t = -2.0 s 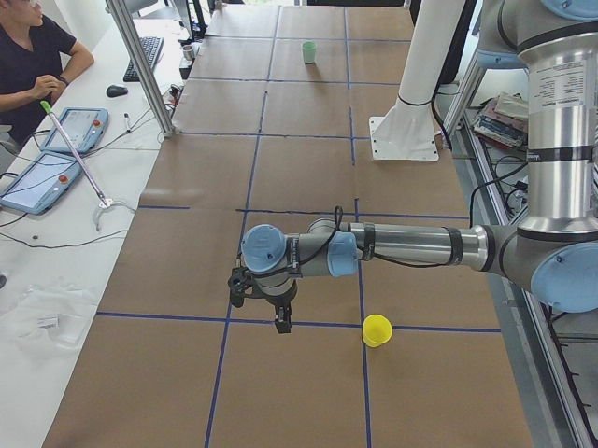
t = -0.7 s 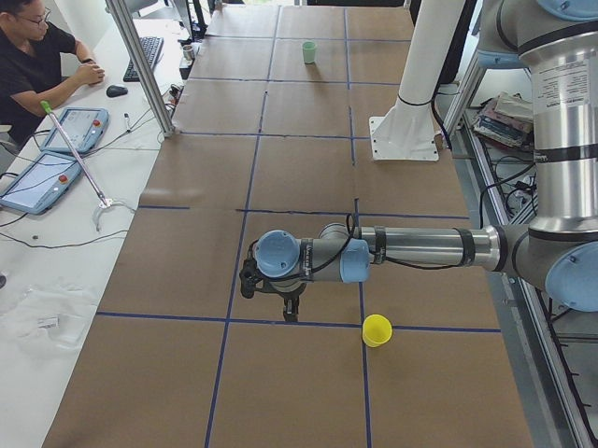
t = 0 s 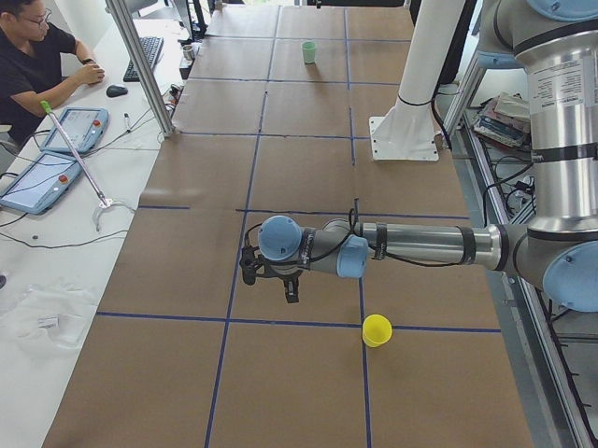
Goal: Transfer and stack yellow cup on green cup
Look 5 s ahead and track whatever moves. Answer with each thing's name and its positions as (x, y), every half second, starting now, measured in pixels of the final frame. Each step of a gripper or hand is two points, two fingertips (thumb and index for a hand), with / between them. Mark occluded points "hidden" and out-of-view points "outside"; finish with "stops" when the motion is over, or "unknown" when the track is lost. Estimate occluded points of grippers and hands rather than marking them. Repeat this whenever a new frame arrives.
robot's left gripper: (293, 294)/(291, 262) (302, 271)/(290, 244) (315, 250)/(298, 232) (325, 255)/(302, 245) (343, 265)/(315, 265) (362, 279)/(333, 286) (367, 290)/(339, 300) (372, 300)/(344, 310) (375, 309)/(347, 320) (382, 312)/(355, 326) (385, 317)/(358, 331)

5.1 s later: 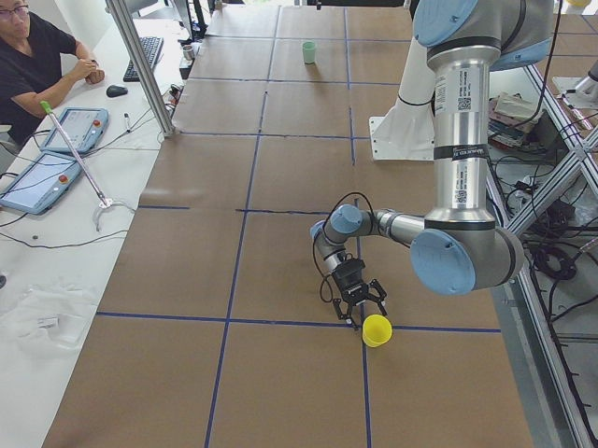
yellow cup: (377, 330) (377, 330) (377, 330) (377, 330) (376, 330) (376, 329) (354, 322) (328, 311) (293, 283) (258, 255) (251, 212)
hand on the left: (92, 61)/(97, 67) (92, 61)/(97, 68) (92, 62)/(97, 69) (93, 62)/(99, 70) (94, 62)/(100, 71) (93, 62)/(98, 69) (101, 71)/(108, 78) (109, 80)/(118, 85) (112, 82)/(122, 87) (115, 85)/(126, 89) (116, 85)/(126, 90)
hand on the right: (92, 74)/(90, 82) (92, 74)/(90, 82) (92, 75)/(90, 82) (92, 75)/(90, 83) (92, 75)/(90, 83) (92, 75)/(90, 83) (94, 76)/(102, 81) (96, 77)/(111, 80) (92, 77)/(104, 82) (89, 77)/(97, 85) (89, 77)/(96, 85)
robot's left gripper: (385, 317)/(358, 331) (386, 321)/(359, 335) (387, 327)/(361, 341) (390, 332)/(364, 346) (391, 338)/(372, 349) (390, 336)/(370, 347) (369, 335)/(346, 340) (341, 328)/(317, 327) (308, 310)/(287, 304) (264, 275)/(248, 265) (226, 221)/(219, 207)

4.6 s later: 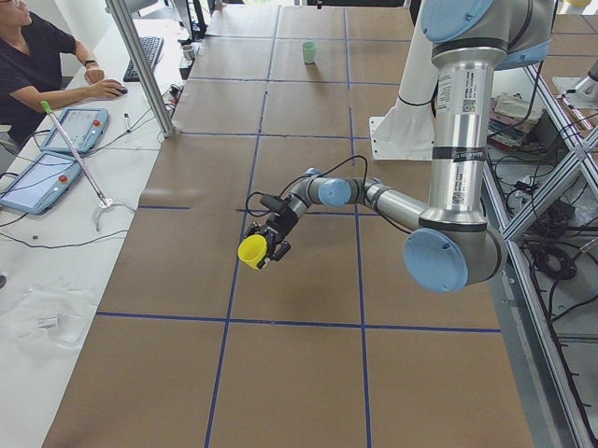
yellow cup: (253, 251) (250, 205) (247, 159) (250, 121) (267, 106) (280, 102) (289, 101) (296, 101) (300, 100) stops
robot's left gripper: (256, 267)/(241, 256) (223, 214)/(217, 200) (223, 170)/(225, 157) (243, 130)/(252, 120) (260, 112)/(273, 105) (276, 107)/(289, 100) (281, 106)/(295, 99) (288, 107)/(301, 100) (291, 105)/(305, 100) (295, 104)/(308, 99) (296, 102)/(310, 98)
robot's right gripper: (319, 13)/(315, 8) (318, 13)/(316, 8) (314, 11)/(312, 7) (308, 13)/(303, 9) (298, 20)/(293, 17) (295, 29)/(292, 28) (301, 53)/(300, 51) (305, 71)/(305, 66) (300, 82)/(301, 76) (296, 87)/(298, 81) (295, 93)/(297, 86)

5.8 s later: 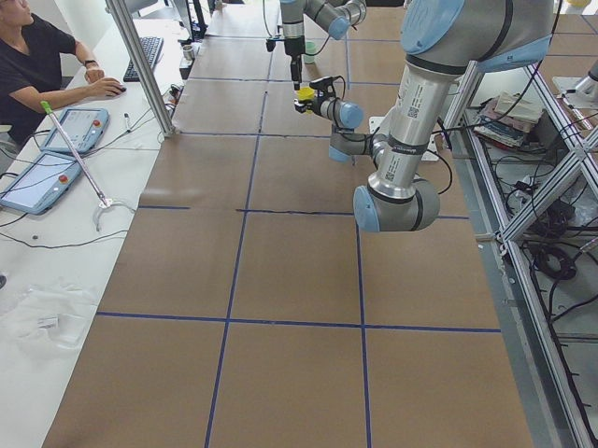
yellow cup: (305, 98) (305, 97) (305, 97) (305, 96) (304, 94) (303, 92) (300, 86) (291, 71) (291, 53) (298, 36) (305, 31)
hand on the left: (116, 84)/(126, 89) (116, 84)/(126, 89) (116, 84)/(126, 89) (115, 84)/(125, 89) (115, 84)/(125, 89) (115, 84)/(125, 89) (115, 84)/(125, 89) (115, 84)/(125, 89) (115, 84)/(125, 89) (112, 81)/(122, 86) (99, 67)/(107, 74)
robot's left gripper: (296, 102)/(309, 97) (296, 101)/(310, 96) (296, 100)/(309, 95) (295, 99)/(309, 94) (295, 98)/(309, 93) (294, 95)/(312, 88) (294, 94)/(312, 87) (294, 94)/(312, 87) (294, 94)/(312, 87) (293, 95)/(311, 88) (283, 100)/(300, 93)
robot's right gripper: (296, 91)/(298, 85) (297, 91)/(298, 85) (301, 94)/(302, 87) (302, 94)/(302, 90) (302, 93)/(302, 91) (303, 88)/(303, 87) (301, 83)/(301, 83) (291, 70)/(291, 69) (292, 50)/(293, 50) (300, 31)/(301, 30) (308, 23)/(308, 23)

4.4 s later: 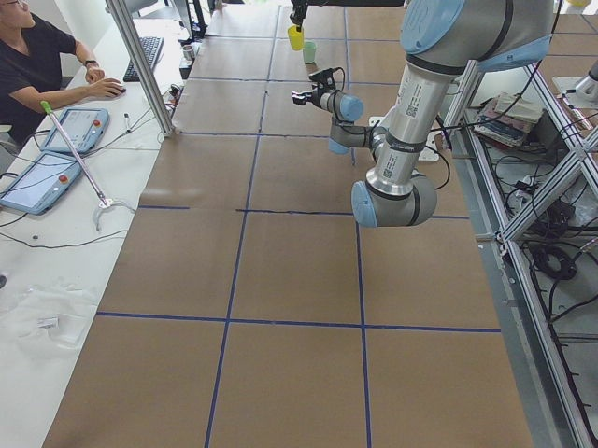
yellow cup: (296, 37) (304, 32) (309, 29) (308, 32) (307, 35) (308, 41) (309, 48) stops
hand on the left: (115, 84)/(125, 89) (102, 70)/(110, 76) (92, 60)/(99, 67) (92, 60)/(99, 67) (92, 60)/(98, 67) (92, 59)/(98, 67) (92, 59)/(98, 67) (93, 62)/(99, 70) stops
hand on the right: (89, 77)/(96, 85) (92, 71)/(97, 79) (94, 67)/(97, 76) (94, 67)/(97, 75) (94, 66)/(96, 75) (94, 66)/(96, 75) (93, 66)/(96, 74) (89, 65)/(96, 73) stops
robot's left gripper: (294, 95)/(312, 88) (287, 98)/(305, 92) (260, 110)/(277, 104) (255, 123)/(272, 115) (256, 123)/(273, 115) (256, 122)/(273, 114) (254, 123)/(271, 115) (230, 148)/(247, 138) (209, 188)/(225, 176) (198, 235)/(216, 215) (209, 290)/(225, 260)
robot's right gripper: (298, 34)/(299, 34) (307, 23)/(307, 23) (311, 27)/(311, 26) (308, 32)/(308, 31) (307, 33)/(308, 33) (308, 34)/(308, 33) (308, 36)/(309, 34) (304, 34)/(309, 26) (300, 24)/(304, 17) (298, 15)/(300, 9) (302, 10)/(301, 4)

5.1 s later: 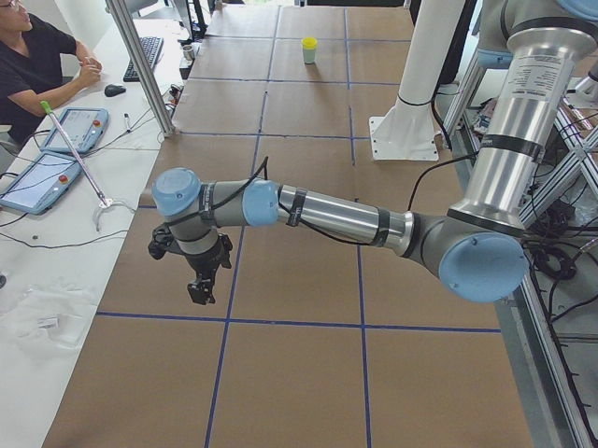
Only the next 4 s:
robot's left gripper: (214, 302)/(229, 270) (259, 350)/(267, 313) (264, 345)/(270, 308) (275, 332)/(282, 298) (277, 328)/(284, 295) (272, 322)/(279, 288) (271, 322)/(278, 288) (272, 324)/(279, 291) (278, 324)/(283, 290)

